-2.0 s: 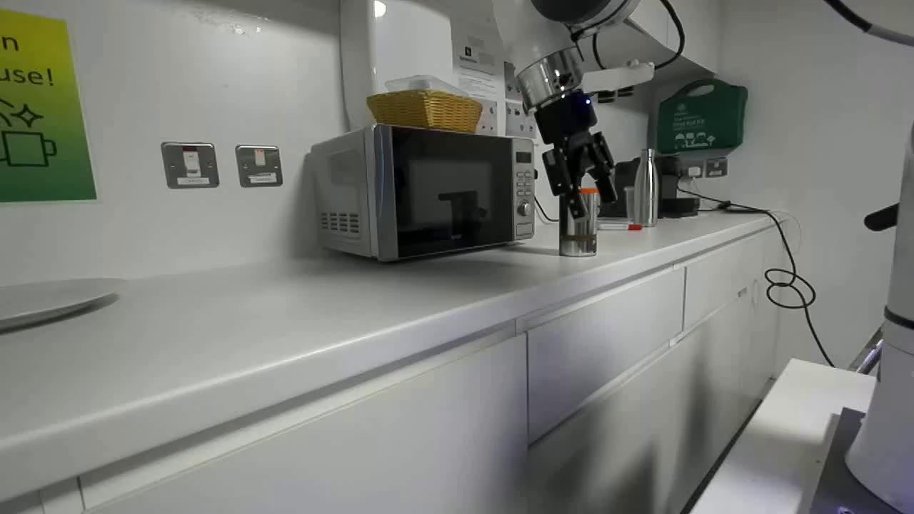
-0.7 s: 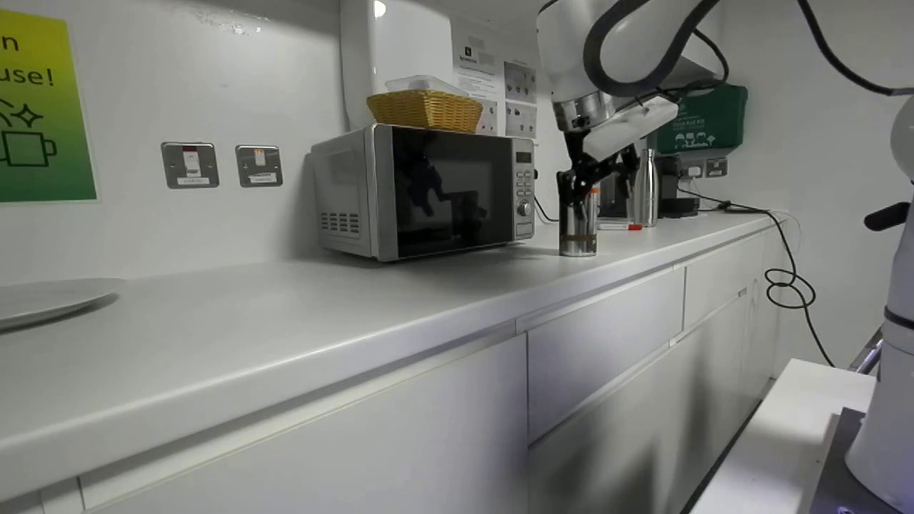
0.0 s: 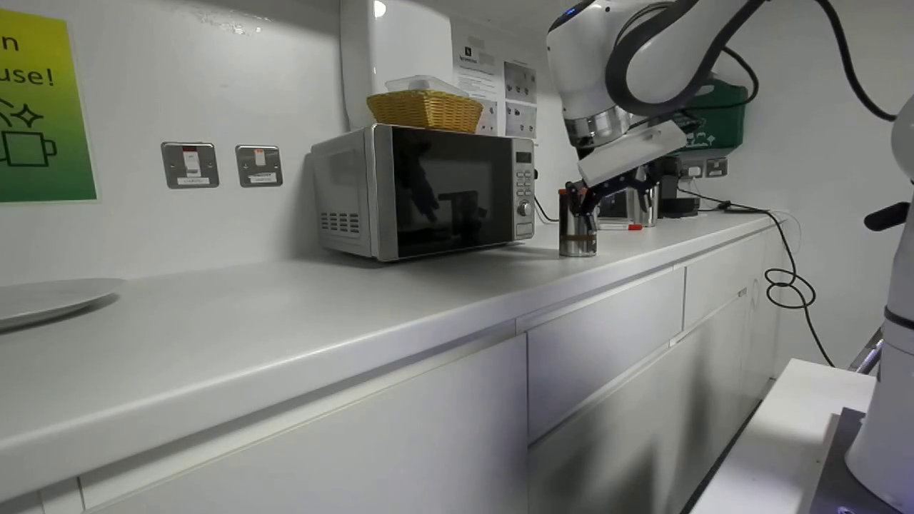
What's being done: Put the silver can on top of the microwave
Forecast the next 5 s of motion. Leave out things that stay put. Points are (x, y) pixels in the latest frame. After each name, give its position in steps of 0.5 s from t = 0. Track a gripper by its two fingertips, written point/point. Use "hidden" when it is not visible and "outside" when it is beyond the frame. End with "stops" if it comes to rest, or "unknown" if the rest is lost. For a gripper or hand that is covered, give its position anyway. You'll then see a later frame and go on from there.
gripper: (640, 210)/(593, 228) (612, 196)/(564, 208) (622, 188)/(574, 198) (600, 201)/(553, 210) (581, 206)/(538, 215) (583, 204)/(543, 215) (591, 203)/(551, 214) (596, 203)/(556, 214) (600, 208)/(561, 219) stops

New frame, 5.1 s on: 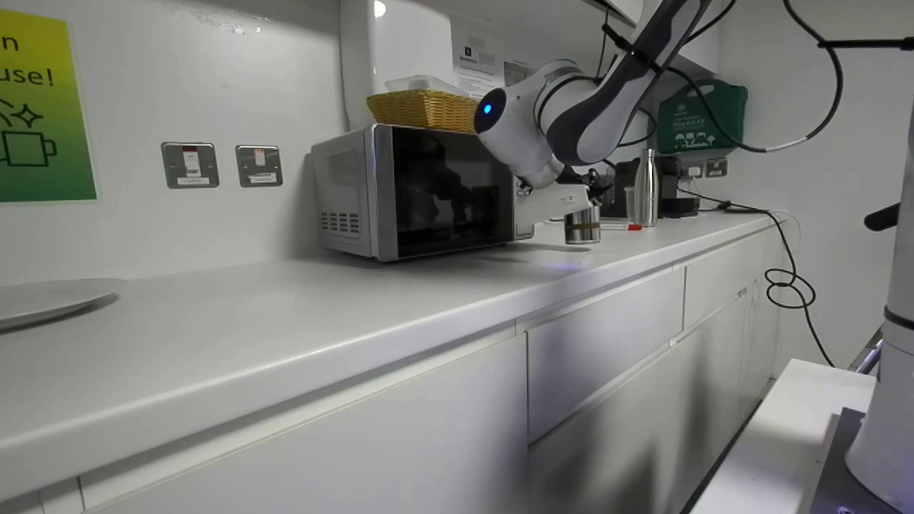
silver can with orange lid: (581, 211) (569, 156) (556, 118) (542, 80) (521, 65) (518, 84) (515, 104) (512, 104) (504, 103) stops
gripper: (596, 202)/(563, 211) (585, 147)/(553, 155) (572, 96)/(539, 106) (562, 62)/(529, 72) (539, 47)/(504, 57) (535, 65)/(501, 76) (528, 93)/(497, 104) (528, 93)/(497, 103) (518, 91)/(487, 101) stops

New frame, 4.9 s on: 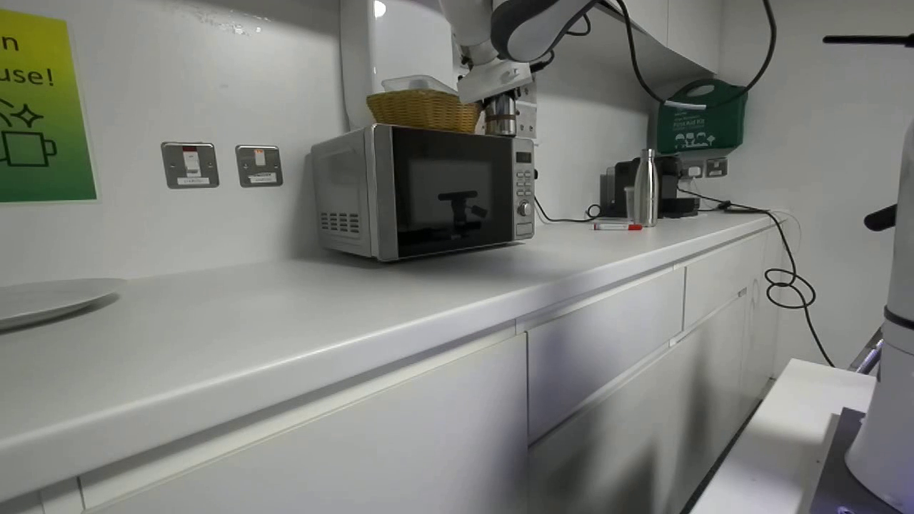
gripper: (514, 97)/(484, 106) (513, 97)/(483, 106) (514, 97)/(479, 108) (515, 98)/(479, 110) (517, 89)/(480, 101) (522, 63)/(483, 75) (527, 77)/(486, 86) (571, 133)/(529, 150) (568, 132)/(531, 151) (556, 126)/(533, 138) (544, 123)/(542, 124)

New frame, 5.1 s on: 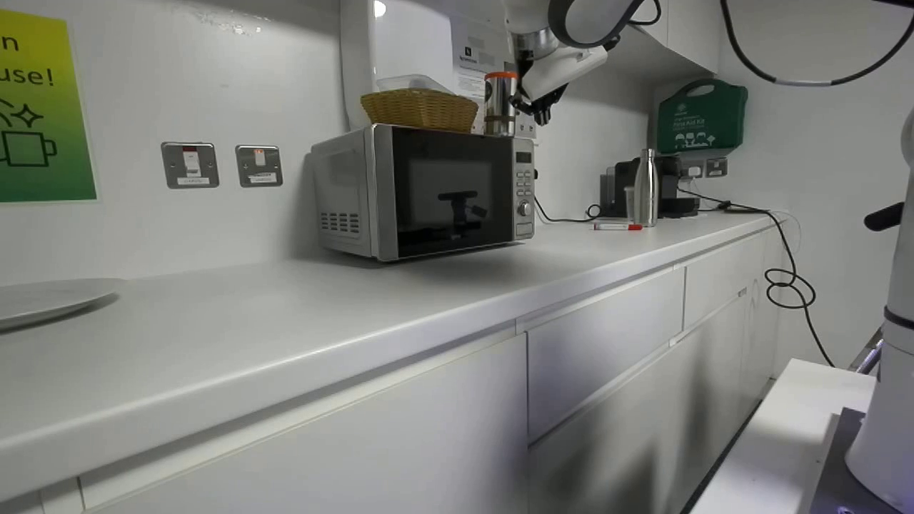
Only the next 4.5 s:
gripper: (543, 121)/(540, 123) (540, 114)/(533, 118) (530, 116)/(523, 120) (519, 120)/(514, 123) (517, 119)/(512, 122) (512, 118)/(508, 120) (507, 120)/(503, 122) (513, 114)/(497, 123) (540, 111)/(504, 128) (570, 140)/(533, 153)

